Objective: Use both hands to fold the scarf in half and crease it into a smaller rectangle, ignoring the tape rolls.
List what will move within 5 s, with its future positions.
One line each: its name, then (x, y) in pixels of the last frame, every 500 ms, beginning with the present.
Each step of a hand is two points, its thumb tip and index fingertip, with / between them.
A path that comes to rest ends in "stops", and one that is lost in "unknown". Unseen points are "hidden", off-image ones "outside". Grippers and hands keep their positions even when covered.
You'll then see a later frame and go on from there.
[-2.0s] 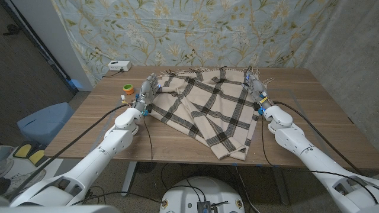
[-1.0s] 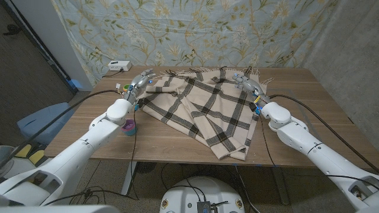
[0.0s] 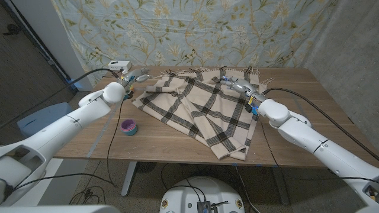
left robot hand: (151, 77)/(148, 71) (152, 80)/(149, 73) (154, 87)/(152, 77) (155, 91)/(155, 79) (156, 91)/(158, 81) (157, 92)/(160, 84) (158, 89)/(161, 84) (159, 85)/(161, 80) (159, 79)/(162, 75) (160, 75)/(163, 70) (161, 70)/(164, 66)
right robot hand: (222, 82)/(224, 78) (217, 83)/(219, 78) (215, 83)/(216, 78) (215, 83)/(216, 78) (215, 83)/(217, 78) (216, 83)/(218, 78) (214, 87)/(218, 82) (212, 100)/(217, 92) (213, 109)/(219, 100) (214, 120)/(220, 108) (213, 130)/(220, 117)

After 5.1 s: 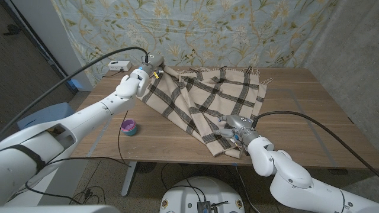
left robot hand: (162, 69)/(164, 65) (161, 69)/(163, 64) (160, 70)/(162, 66) (159, 71)/(161, 67) (158, 73)/(161, 68) (155, 69)/(158, 65) (146, 60)/(149, 56) (144, 58)/(147, 53) (146, 59)/(149, 53) (145, 54)/(148, 49) (148, 53)/(151, 47)
right robot hand: (213, 132)/(220, 119) (218, 140)/(225, 128) (226, 138)/(228, 131) (228, 140)/(229, 129) (222, 140)/(225, 129) (214, 141)/(217, 126) (214, 136)/(219, 127) (220, 124)/(224, 121) (234, 116)/(237, 112) (253, 115)/(248, 110) (258, 110)/(253, 107)

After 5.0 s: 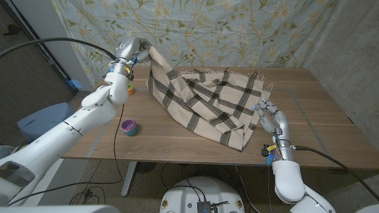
left robot hand: (148, 53)/(151, 47) (152, 54)/(155, 49) (157, 56)/(160, 51) (160, 55)/(163, 50) (162, 55)/(165, 50) (162, 55)/(165, 49) (162, 54)/(165, 49) (164, 55)/(167, 50) (164, 55)/(167, 50) (161, 53)/(164, 47) (157, 50)/(161, 44)
right robot hand: (258, 110)/(253, 107) (237, 118)/(238, 112) (216, 125)/(223, 117) (213, 130)/(219, 119) (213, 133)/(218, 121) (218, 132)/(222, 121) (223, 131)/(225, 122) (226, 127)/(229, 120) (229, 122)/(231, 118) (238, 114)/(242, 112) (251, 106)/(255, 104)

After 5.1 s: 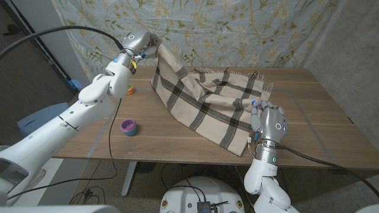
beige plaid scarf: (212, 99) (213, 93) (213, 90) (214, 86) (215, 80) (213, 75) (212, 73) (212, 74) (213, 75) (212, 84) (212, 91)
left robot hand: (156, 49)/(160, 43) (149, 44)/(153, 38) (145, 41)/(149, 34) (144, 36)/(147, 29) (143, 30)/(146, 22) (144, 27)/(148, 19) (151, 26)/(154, 18) (158, 28)/(160, 21) (163, 31)/(165, 24) (166, 36)/(166, 29) (168, 42)/(167, 34)
right robot hand: (254, 104)/(258, 102) (278, 92)/(282, 90) (293, 88)/(298, 87) (297, 79)/(302, 78) (296, 57)/(302, 56) (286, 42)/(291, 41) (278, 35)/(283, 34) (274, 33)/(279, 32) (270, 33)/(276, 32) (266, 40)/(274, 29) (260, 46)/(270, 31)

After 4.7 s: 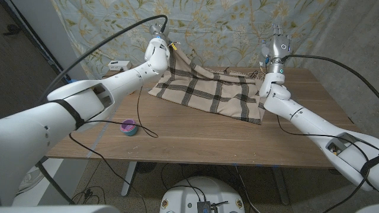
left robot hand: (168, 38)/(166, 30) (169, 45)/(167, 37) (170, 53)/(168, 44) (169, 61)/(165, 50) (167, 73)/(164, 60) (165, 85)/(165, 70) (162, 90)/(166, 76) (161, 92)/(166, 80) (160, 94)/(166, 83) stops
right robot hand: (264, 43)/(274, 26) (258, 48)/(267, 34) (252, 53)/(260, 42) (245, 60)/(252, 51) (239, 71)/(245, 65) (235, 79)/(240, 73) (233, 84)/(239, 76) (233, 86)/(239, 79) (233, 87)/(239, 80) stops

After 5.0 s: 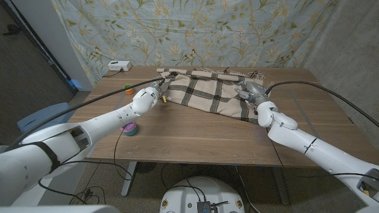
left robot hand: (162, 95)/(168, 84) (161, 93)/(167, 81) (161, 94)/(168, 81) (161, 95)/(170, 82) (164, 97)/(172, 85) (167, 97)/(173, 86) (167, 95)/(172, 85) (168, 91)/(172, 80) (168, 86)/(172, 76) (171, 78)/(175, 67) (177, 66)/(182, 54)
right robot hand: (235, 89)/(240, 83) (235, 89)/(239, 82) (234, 89)/(238, 83) (233, 89)/(238, 83) (235, 89)/(239, 83) (236, 90)/(241, 83) (236, 90)/(241, 83) (235, 90)/(239, 84) (230, 96)/(233, 91) (227, 98)/(230, 93) (225, 99)/(228, 94)

